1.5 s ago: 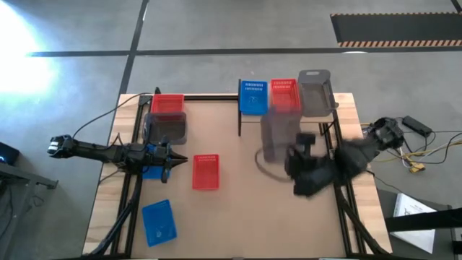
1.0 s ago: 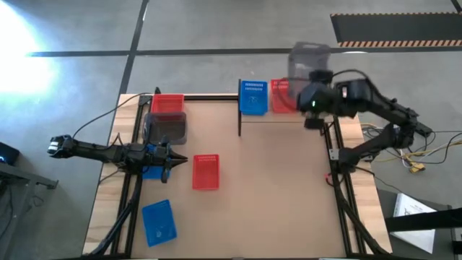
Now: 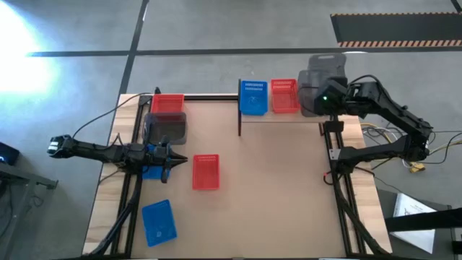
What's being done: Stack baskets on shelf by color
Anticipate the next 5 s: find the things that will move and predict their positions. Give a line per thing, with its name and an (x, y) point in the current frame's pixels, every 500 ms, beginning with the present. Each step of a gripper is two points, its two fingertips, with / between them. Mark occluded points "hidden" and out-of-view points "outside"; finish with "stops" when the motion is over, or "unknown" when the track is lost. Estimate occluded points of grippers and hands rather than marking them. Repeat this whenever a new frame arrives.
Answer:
gray plastic basket: (326, 79) (323, 85) (320, 91) (319, 94) stops
red plastic basket: (206, 172) (206, 172) (206, 172) (206, 172) (206, 172) (207, 172) (208, 171) (209, 171) (243, 172) (271, 171) (273, 173)
robot's right gripper: (324, 103)/(324, 103) (323, 106)/(323, 106) (325, 105)/(325, 100) (321, 108)/(324, 103) (275, 133)/(276, 131) (234, 177)/(234, 176) (213, 188)/(213, 182) (213, 190)/(213, 185) (239, 185)/(239, 185) (274, 188)/(274, 188) (272, 191)/(272, 190)

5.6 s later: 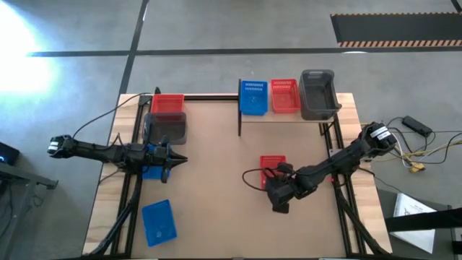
red plastic basket: (274, 173) (274, 173) (276, 172) (273, 129) (288, 85) (288, 87) stops
robot's right gripper: (271, 192)/(272, 187) (272, 190)/(272, 187) (273, 188)/(273, 188) (275, 149)/(275, 149) (286, 101)/(286, 101) (282, 101)/(282, 101) (283, 104)/(283, 104) (289, 104)/(289, 103) (284, 105)/(284, 98) (284, 107)/(285, 103) (285, 105)/(285, 104)

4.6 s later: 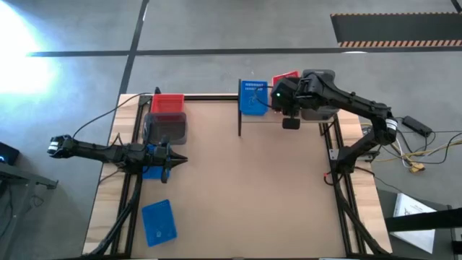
robot's left gripper: (188, 160)/(188, 161) (188, 160)/(188, 161) (188, 160)/(188, 161) (188, 160)/(188, 161) (188, 160)/(188, 161) (188, 160)/(188, 161) (188, 160)/(188, 161) (188, 160)/(188, 161) (179, 145)/(178, 146) (201, 156)/(201, 157) (172, 172)/(172, 173)
robot's right gripper: (285, 107)/(285, 103) (285, 104)/(285, 104) (285, 102)/(285, 102) (288, 104)/(289, 99) (290, 106)/(292, 100) (263, 117)/(264, 114) (240, 169)/(240, 169) (240, 178)/(240, 178) (254, 180)/(254, 180) stops

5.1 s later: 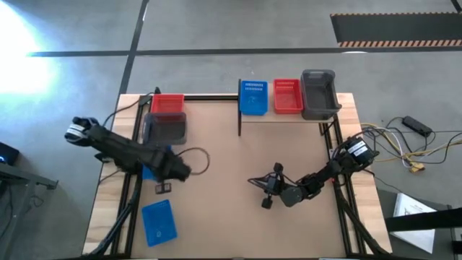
blue plastic basket: (157, 162) (158, 162) (166, 171) (190, 166) (235, 126) (253, 91) (255, 93) (255, 95) stops
robot's left gripper: (164, 172)/(165, 173) (160, 180)/(160, 182) (164, 182)/(164, 186) (193, 191)/(193, 191) (244, 134)/(244, 134) (253, 107)/(253, 107) stops
robot's right gripper: (254, 179)/(254, 179) (254, 179)/(254, 178) (255, 181)/(255, 181) (264, 190)/(264, 190) (261, 193)/(261, 192) (257, 194)/(257, 194) stops

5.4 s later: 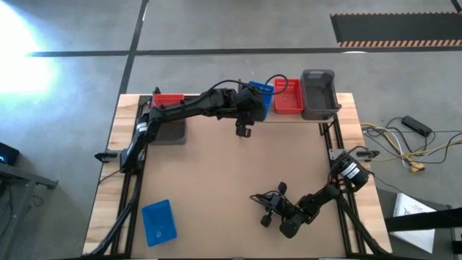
robot's left gripper: (258, 108)/(257, 113) (251, 109)/(249, 116) (255, 112)/(255, 112) (257, 113)/(257, 114) (260, 107)/(260, 114) (254, 104)/(254, 110) (253, 108)/(254, 114) (256, 109)/(256, 116) (255, 119)/(255, 121) (260, 115)/(260, 117) (234, 133)/(234, 136)

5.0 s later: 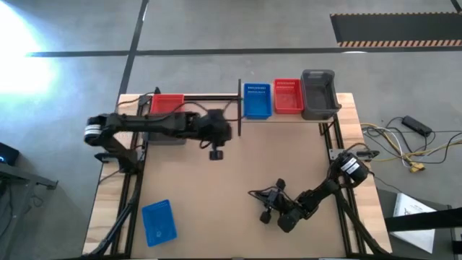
gray plastic basket: (165, 129) (165, 127) (165, 127) (165, 128) (172, 137) (183, 152) (193, 167) (198, 166) (221, 170) (257, 178) (276, 183)
robot's left gripper: (231, 135)/(231, 137) (187, 134)/(188, 136) (173, 131)/(177, 139) (173, 133)/(174, 140) (188, 158)/(188, 159) (238, 183)/(238, 184) (202, 185)/(202, 187) (175, 172)/(170, 180) (213, 190)/(213, 190) (257, 201)/(257, 201) (282, 197)/(280, 201)
robot's right gripper: (256, 191)/(256, 191) (251, 184)/(251, 184) (264, 176)/(264, 175) (262, 187)/(262, 187) (267, 199)/(267, 199) (271, 204)/(271, 204) (273, 206)/(273, 205) (270, 204)/(270, 204) (270, 199)/(270, 199) (286, 203)/(286, 202) (290, 205)/(290, 205)

